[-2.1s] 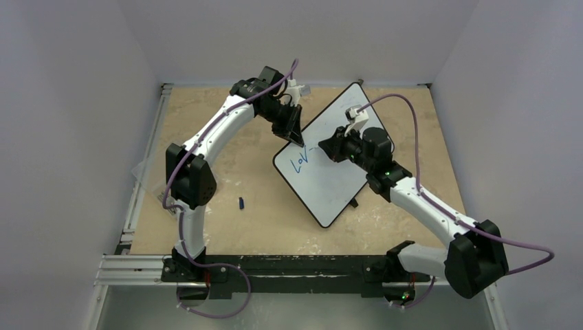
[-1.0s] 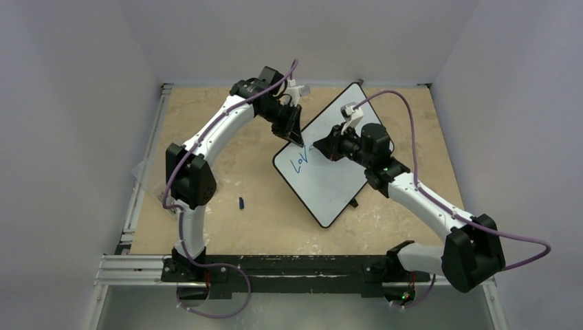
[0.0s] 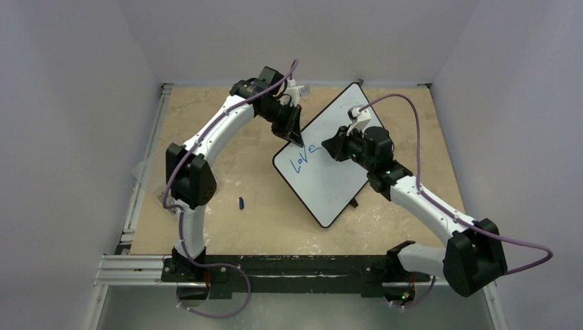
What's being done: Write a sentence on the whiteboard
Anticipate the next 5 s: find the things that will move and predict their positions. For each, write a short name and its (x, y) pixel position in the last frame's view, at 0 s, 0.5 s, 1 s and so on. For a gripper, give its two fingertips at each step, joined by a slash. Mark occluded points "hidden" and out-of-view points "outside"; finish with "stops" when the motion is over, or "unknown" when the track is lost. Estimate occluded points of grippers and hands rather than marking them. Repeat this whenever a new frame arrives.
marker pen: (323, 143) (326, 136) (331, 140) (331, 140) (331, 141) (328, 135) (325, 129) (322, 125) (324, 130) (327, 137) (326, 131)
robot's right gripper: (324, 142)/(326, 141) (328, 133)/(330, 133) (333, 139)/(335, 138) (333, 138)/(335, 137) (333, 139)/(335, 138) (332, 137)/(333, 136) (327, 126)/(329, 126) (323, 123)/(325, 122) (327, 134)/(329, 133) (328, 138)/(330, 137) (325, 130)/(327, 129)

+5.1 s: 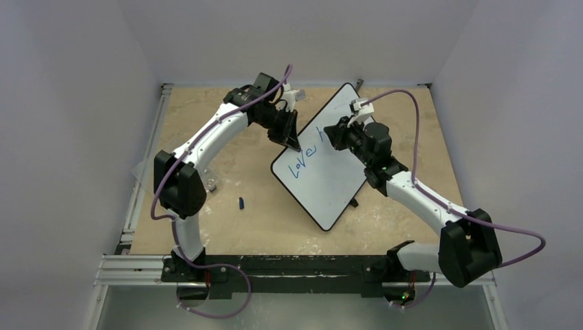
marker pen: (325, 129) (329, 127) (332, 135) (329, 137) (332, 135) (335, 133) (333, 132) (333, 126) (334, 121) (336, 121) (338, 126)
robot's right gripper: (326, 128)/(328, 127) (329, 125)/(332, 125) (332, 134)/(334, 133) (328, 136)/(330, 136) (330, 137)/(332, 136) (337, 130)/(339, 130) (336, 130)/(338, 129) (335, 122)/(337, 122) (335, 118)/(337, 118) (336, 121)/(339, 120) (339, 133)/(341, 133)

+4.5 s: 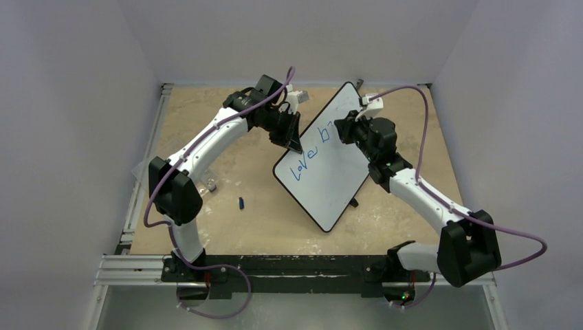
robot's right gripper: (336, 121)/(339, 121) (339, 133)/(341, 133) (341, 124)/(343, 123) (334, 113)/(336, 113) (333, 114)/(335, 113) (337, 114)/(339, 113) (344, 108)/(346, 108) (341, 113)/(343, 113) (340, 115)/(342, 115) (342, 122)/(344, 121) (340, 116)/(342, 116)

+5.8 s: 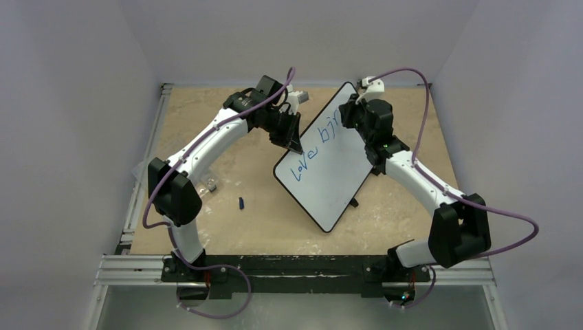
marker pen: (340, 107) (342, 111) (345, 116) (347, 120) (349, 114) (350, 107) (351, 102) (350, 101) (350, 99) stops
robot's right gripper: (341, 106)/(344, 106) (344, 112)/(346, 112) (346, 119)/(348, 118) (349, 118)/(352, 118) (356, 107)/(358, 107) (357, 103)/(360, 103) (352, 102)/(354, 102) (350, 111)/(352, 111) (352, 110)/(354, 110) (351, 97)/(353, 97) (351, 95)/(353, 95)

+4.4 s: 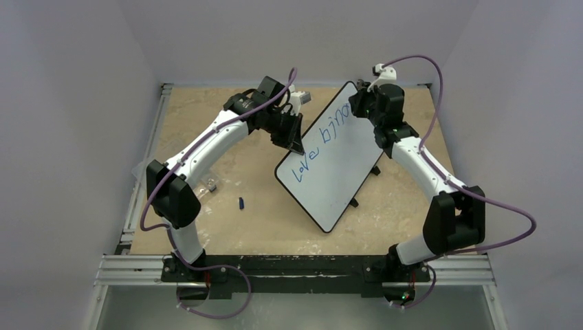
marker pen: (350, 98) (349, 96) (349, 99) (351, 104) (354, 104) (358, 103) (362, 102) (363, 96) (361, 93) (359, 95) (360, 98)
robot's right gripper: (351, 98)/(353, 98) (351, 95)/(353, 95) (351, 96)/(353, 96) (352, 104)/(354, 104) (356, 106)/(358, 106) (364, 99)/(366, 99) (365, 101)/(367, 101) (367, 95)/(369, 95) (363, 92)/(365, 92) (359, 92)/(361, 92) (358, 100)/(360, 100)

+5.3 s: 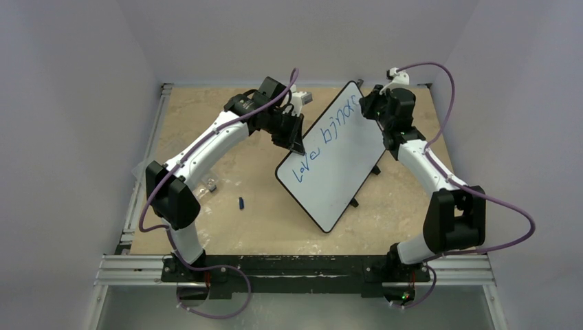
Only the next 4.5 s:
marker pen: (360, 100) (363, 101) (362, 103) (369, 101) (365, 116) (349, 138) (337, 148) (327, 160) (318, 178) (314, 185)
robot's right gripper: (362, 100)/(364, 100) (365, 99)/(367, 100) (361, 103)/(363, 103) (369, 100)/(371, 100) (370, 113)/(372, 113) (352, 137)/(354, 137) (334, 146)/(336, 145) (327, 157)/(329, 156) (318, 175)/(319, 174) (315, 182)/(316, 181)

